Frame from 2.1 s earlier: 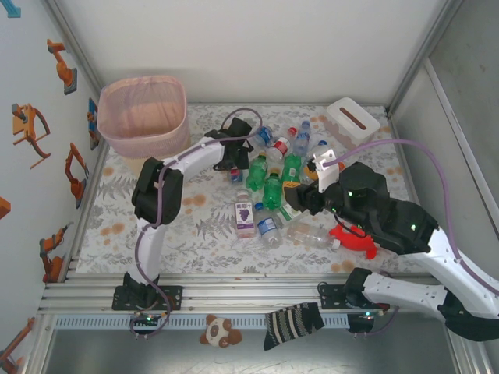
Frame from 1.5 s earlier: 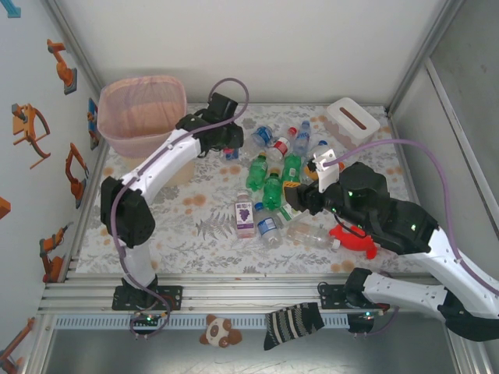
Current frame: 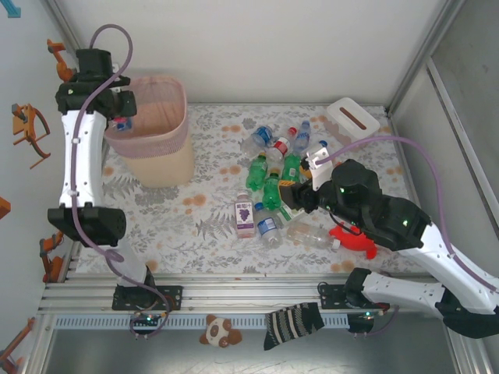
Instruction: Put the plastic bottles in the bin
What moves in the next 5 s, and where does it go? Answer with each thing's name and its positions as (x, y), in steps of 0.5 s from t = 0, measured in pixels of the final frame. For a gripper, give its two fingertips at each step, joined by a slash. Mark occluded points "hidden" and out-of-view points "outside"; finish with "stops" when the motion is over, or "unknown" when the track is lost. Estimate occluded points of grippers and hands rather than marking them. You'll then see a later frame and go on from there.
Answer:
robot's left gripper: (112, 106)/(129, 105) (131, 137)/(145, 138) (140, 152)/(155, 152) (141, 150)/(161, 150) (137, 133)/(159, 131) (132, 120)/(155, 118) (143, 133)/(166, 131) (149, 161)/(171, 157) (152, 168)/(173, 163) stops
robot's right gripper: (281, 182)/(300, 170) (283, 182)/(302, 170) (285, 182)/(304, 170) (286, 182)/(305, 170) (285, 182)/(304, 170) (281, 182)/(300, 170) (283, 191)/(302, 182) (269, 225)/(286, 217) (259, 238)/(279, 231) (261, 244)/(281, 238) (263, 246)/(280, 241)

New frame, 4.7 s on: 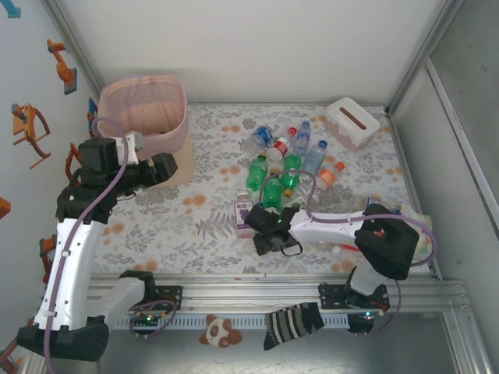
water bottle with blue cap and label: hidden (268, 226) (272, 210) (274, 178) (273, 175) (273, 172) (273, 170) (265, 161) (226, 121) (160, 101) (145, 110)
robot's left gripper: (154, 167)/(174, 162) (156, 167)/(176, 162) (167, 160)/(184, 156) (198, 144)/(207, 153) (244, 149)/(244, 178) (272, 162)/(268, 193) (273, 168)/(270, 189) (271, 166)/(270, 184) (220, 115)/(228, 124) (151, 98)/(163, 98) (140, 114)/(151, 114)
robot's right gripper: (262, 246)/(281, 241) (265, 245)/(280, 240) (268, 232)/(283, 228) (265, 204)/(279, 196) (259, 198)/(267, 181) (255, 204)/(260, 185) (260, 203)/(265, 184) (261, 204)/(270, 180) (276, 198)/(292, 177) stops

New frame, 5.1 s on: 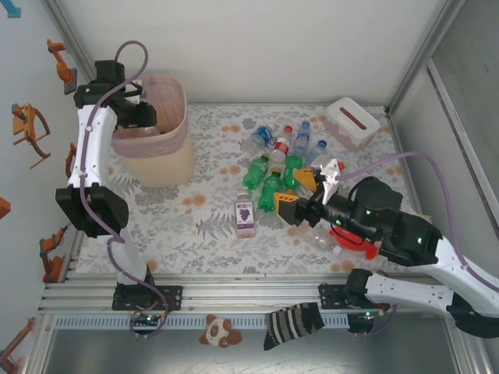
water bottle with blue cap and label: (145, 113) hidden hidden hidden hidden (161, 151) (160, 153) (160, 153) hidden hidden hidden
clear bottle with white cap: (315, 237) (315, 237) (315, 237) (315, 237) (315, 237) (315, 237) (315, 237) (315, 237) (313, 237) (311, 237) (301, 214)
beige bin with pink liner: (149, 131) (149, 132) (149, 132) (149, 131) (151, 134) (154, 138) (153, 142) stops
robot's left gripper: (142, 121)/(153, 120) (152, 144)/(164, 144) (153, 148)/(170, 148) (150, 137)/(169, 137) (148, 136)/(168, 136) (146, 145)/(167, 146) (144, 123)/(166, 124) (141, 123)/(165, 123) (145, 133)/(168, 132) (153, 134)/(175, 134) (174, 132)/(190, 136)
robot's right gripper: (276, 194)/(294, 176) (272, 194)/(291, 176) (274, 192)/(294, 176) (276, 195)/(298, 183) (288, 196)/(311, 197) (292, 208)/(317, 208) (296, 230)/(322, 221) (293, 237)/(319, 226) (296, 238)/(315, 229) (297, 232)/(312, 225) (290, 203)/(307, 199)

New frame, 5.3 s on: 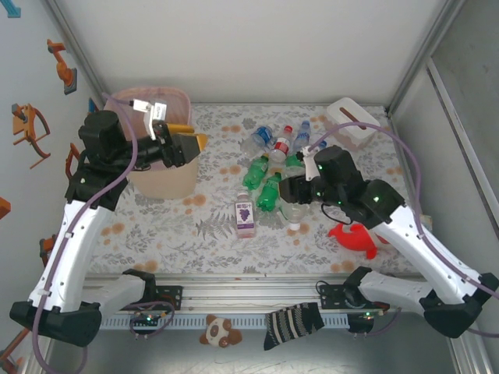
clear bottle with white cap: (294, 196) (290, 186) (286, 175) (281, 164) (271, 156) (233, 131) (175, 105) (160, 116) (158, 128) (156, 135) (157, 134)
beige bin with pink liner: (153, 142) (153, 142) (153, 142) (153, 142) (153, 142) (153, 142) (153, 142) (153, 141) (154, 137) (155, 135) (156, 132)
robot's left gripper: (194, 129)/(206, 140) (228, 144)/(231, 168) (268, 160)/(263, 187) (281, 174)/(277, 193) (280, 174)/(277, 192) (239, 132)/(247, 145) (164, 104)/(180, 105) (160, 129)/(175, 127) (170, 148)/(183, 146) (169, 137)/(182, 135) (162, 139)/(182, 136)
robot's right gripper: (281, 185)/(296, 181) (274, 165)/(285, 156) (271, 161)/(277, 148) (271, 161)/(276, 148) (276, 167)/(284, 146) (300, 173)/(314, 152) (298, 172)/(313, 153) (298, 173)/(314, 155) (298, 173)/(314, 156) (301, 175)/(318, 158) (302, 176)/(319, 158)

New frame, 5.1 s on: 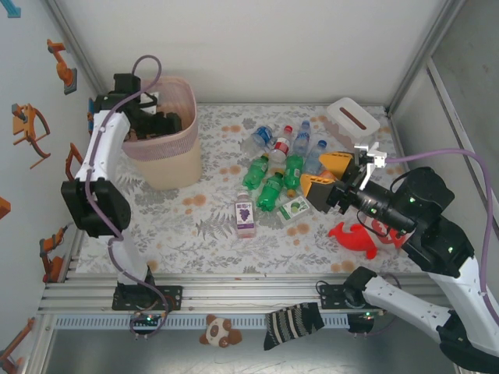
bottle with purple grape label: (245, 215) (245, 215) (245, 215) (245, 215) (245, 215) (245, 215) (245, 215) (244, 214) (244, 200) (229, 156) (192, 113)
robot's left gripper: (159, 133)/(179, 130) (149, 121)/(172, 118) (166, 118)/(191, 119) (204, 147)/(229, 150) (224, 188)/(248, 189) (235, 210)/(258, 209) (236, 216)/(257, 215) (238, 217)/(256, 217) (238, 203)/(256, 203) (221, 158)/(240, 157) (181, 118)/(202, 116)

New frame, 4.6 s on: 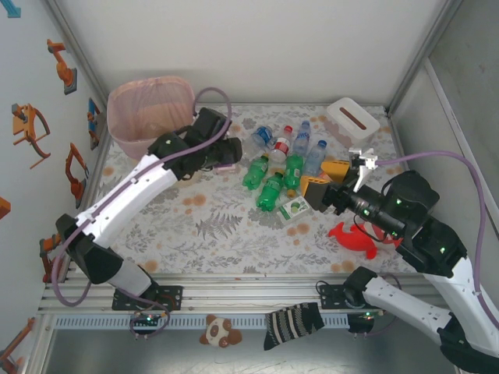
bottle with purple grape label: (225, 146) (183, 105) (175, 113) (166, 121) (161, 126) hidden hidden (161, 134) stops
robot's left gripper: (215, 149)/(235, 148) (170, 112)/(192, 109) (134, 93)/(155, 88) (149, 116)/(167, 112) (156, 146)/(173, 143) (157, 153)/(174, 150) (156, 153)/(178, 148) (148, 134)/(173, 128) (140, 117)/(166, 110) (137, 118)/(164, 113) (141, 136)/(166, 134)
robot's right gripper: (302, 178)/(321, 166) (299, 177)/(318, 165) (298, 175)/(317, 163) (299, 174)/(318, 163) (302, 175)/(320, 163) (304, 176)/(322, 164) (306, 178)/(324, 166) (306, 178)/(324, 166) (308, 177)/(328, 167) (313, 174)/(338, 176) (330, 179)/(354, 193)

